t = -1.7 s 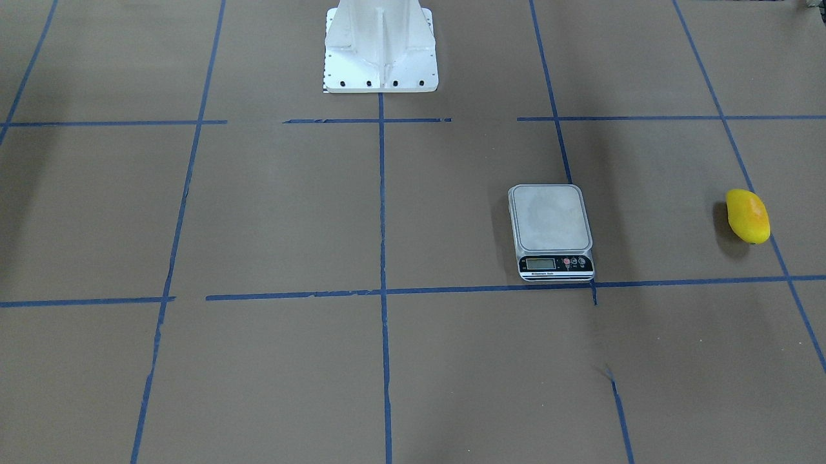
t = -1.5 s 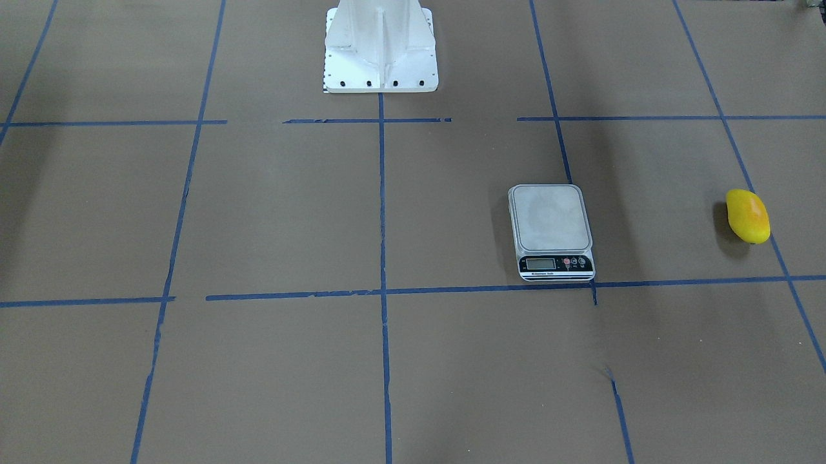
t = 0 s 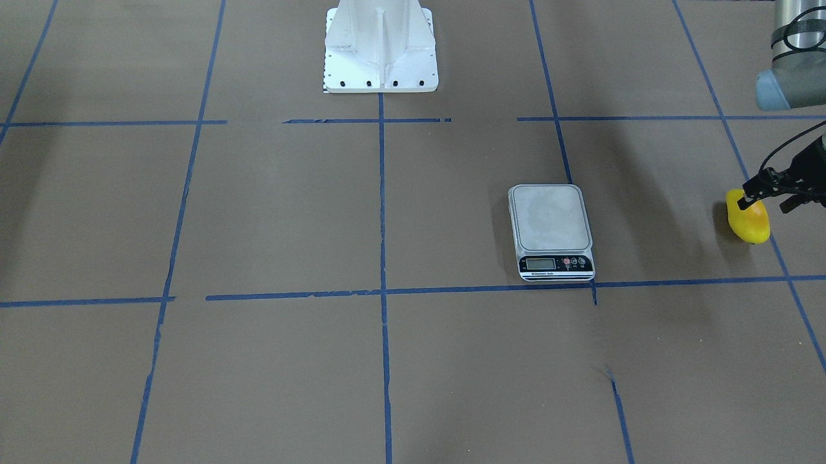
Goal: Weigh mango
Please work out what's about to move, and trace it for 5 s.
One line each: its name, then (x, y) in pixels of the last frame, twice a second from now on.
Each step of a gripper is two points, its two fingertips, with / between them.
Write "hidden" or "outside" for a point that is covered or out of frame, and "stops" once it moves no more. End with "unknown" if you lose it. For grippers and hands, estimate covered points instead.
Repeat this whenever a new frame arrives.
yellow mango: (747, 215) (747, 215) (747, 215) (744, 206) (735, 188) (724, 172) (665, 185) (606, 199) (561, 209) (554, 211) (551, 213)
robot's left gripper: (780, 211)/(741, 207) (775, 220)/(735, 216) (766, 219)/(727, 216) (753, 218)/(727, 215) (731, 195)/(705, 190) (736, 177)/(706, 175) (658, 192)/(627, 193) (597, 207)/(569, 207) (570, 213)/(543, 214) (565, 216)/(539, 217) (572, 214)/(532, 214)

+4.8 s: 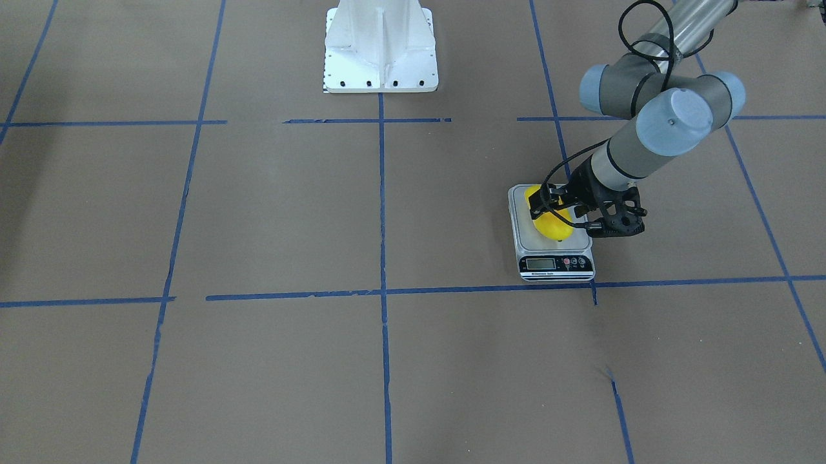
robot's left gripper: (573, 215)/(533, 215) (576, 208)/(535, 206) (648, 201)/(601, 200) (793, 205)/(736, 194) outside/(825, 194) outside outside outside outside stops

